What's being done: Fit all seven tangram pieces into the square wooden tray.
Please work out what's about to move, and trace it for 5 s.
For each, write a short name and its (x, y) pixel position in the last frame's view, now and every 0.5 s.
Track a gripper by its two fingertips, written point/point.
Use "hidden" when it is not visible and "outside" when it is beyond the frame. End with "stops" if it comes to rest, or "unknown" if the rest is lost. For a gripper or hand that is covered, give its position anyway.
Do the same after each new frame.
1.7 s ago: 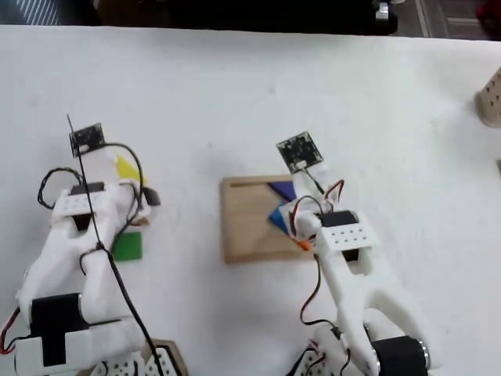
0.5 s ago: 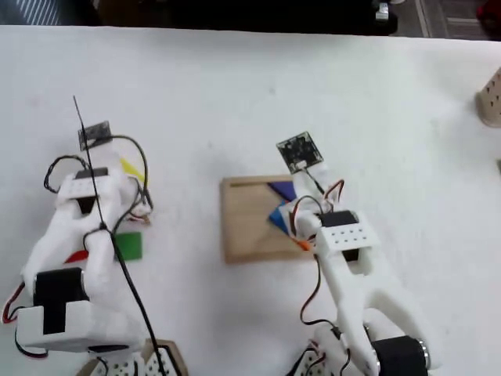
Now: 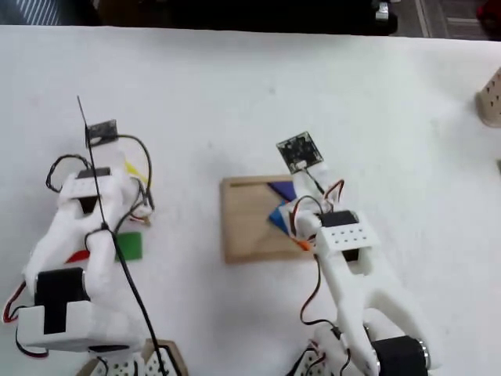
small brown triangle: (138, 218) hidden hidden hidden hidden hidden hidden (253, 196) stops
left gripper: (124, 213)/(145, 209) (158, 207)/(178, 205) (192, 201)/(212, 201) (226, 195)/(245, 197) (233, 198)/(277, 193) (233, 204)/(250, 213) (243, 199)/(261, 207) (237, 189)/(253, 197) (225, 180)/(241, 187) (231, 177)/(247, 185) (242, 179)/(255, 188)
right gripper: (291, 223)/(301, 219) (293, 222)/(303, 218) (295, 222)/(305, 218) (297, 221)/(307, 217) (297, 221)/(307, 217) (297, 221)/(307, 217) (297, 221)/(307, 217) (297, 221)/(307, 217) (297, 221)/(307, 217) (302, 220)/(311, 216) (306, 219)/(316, 215)

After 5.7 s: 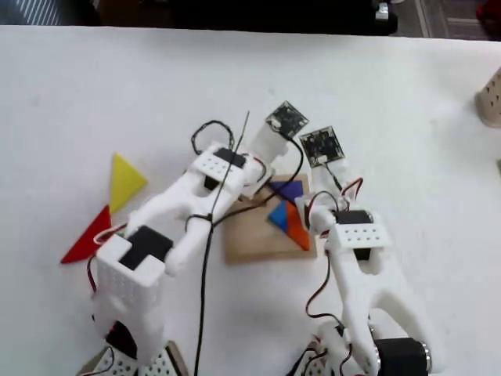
left gripper: (243, 185)/(256, 195) (231, 184)/(244, 193) (240, 191)/(251, 200) (248, 196)/(259, 206) (242, 189)/(254, 199) (238, 185)/(250, 195) (233, 181)/(247, 190) (193, 172)/(208, 179) (123, 188)/(141, 189) (103, 221)/(132, 217) (112, 238)/(155, 237)

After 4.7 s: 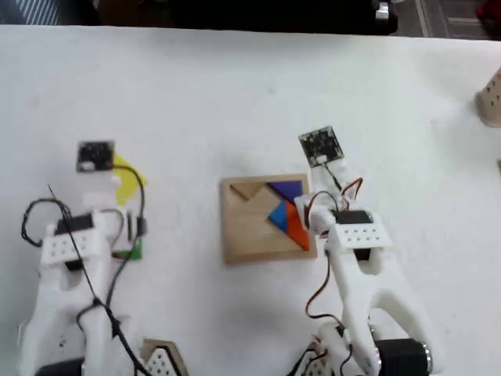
green square: (128, 246) hidden (111, 248) (117, 246) (120, 245) hidden hidden hidden hidden (264, 205) (264, 204)
left gripper: (110, 233)/(145, 229) (114, 240)/(161, 242) (100, 246)/(151, 238) (104, 242)/(142, 242) (107, 241)/(139, 243) (166, 225)/(192, 235) (221, 206)/(243, 223) (244, 195)/(264, 214) (245, 200)/(266, 219) (236, 201)/(256, 217) (239, 207)/(260, 224)
right gripper: (307, 219)/(316, 215) (309, 219)/(319, 216) (310, 218)/(319, 215) (310, 218)/(319, 215) (310, 218)/(319, 215) (327, 217)/(336, 216) (339, 217)/(349, 216) stops

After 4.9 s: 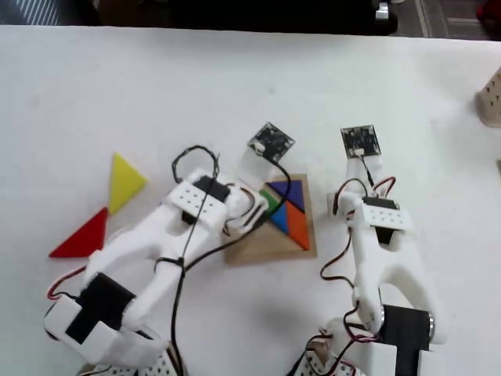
left gripper: (239, 207)/(259, 224) (242, 208)/(261, 225) (240, 205)/(261, 222) (236, 211)/(247, 219) (249, 214)/(260, 223) (250, 210)/(261, 219) (232, 197)/(243, 206) (216, 190)/(229, 197) (241, 212)/(252, 220) (254, 225)/(265, 235) (219, 202)/(233, 211)

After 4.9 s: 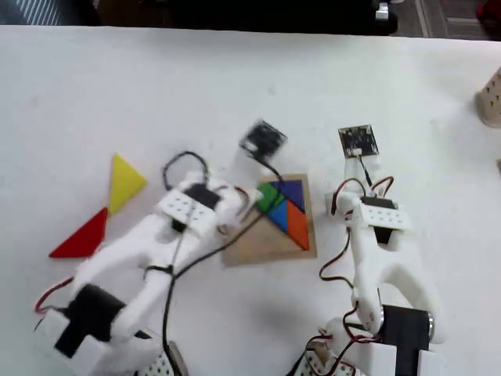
large yellow triangle: (124, 183) (124, 183) (124, 184) (124, 185) (125, 187) (127, 189) (128, 190) (130, 192) (133, 194) stops
left gripper: (229, 208)/(240, 217) (183, 181)/(205, 187) (154, 179)/(182, 180) (129, 183)/(162, 178) (110, 186)/(147, 178) (112, 186)/(149, 182) (114, 186)/(151, 186) (117, 186)/(153, 190) (119, 185)/(155, 193) (121, 185)/(156, 195) (123, 186)/(157, 198)

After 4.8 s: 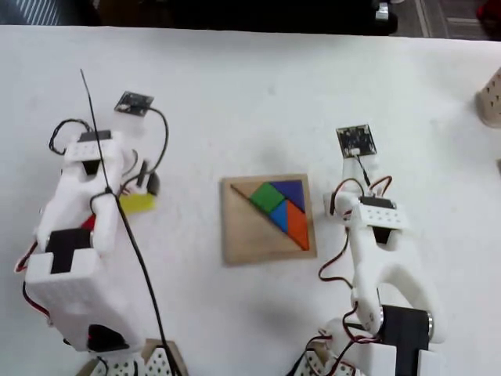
large yellow triangle: (135, 195) (136, 197) (137, 199) (137, 201) (138, 203) (138, 204) (137, 204) (137, 204) (137, 208) (135, 214) (134, 215)
left gripper: (121, 185)/(156, 195) (125, 188)/(158, 202) (127, 190)/(160, 206) (128, 192)/(165, 211) (128, 194)/(169, 218) (127, 194)/(165, 216) (127, 194)/(164, 215) (127, 194)/(163, 214) (126, 198)/(162, 217) (120, 204)/(158, 218) (117, 203)/(160, 225)

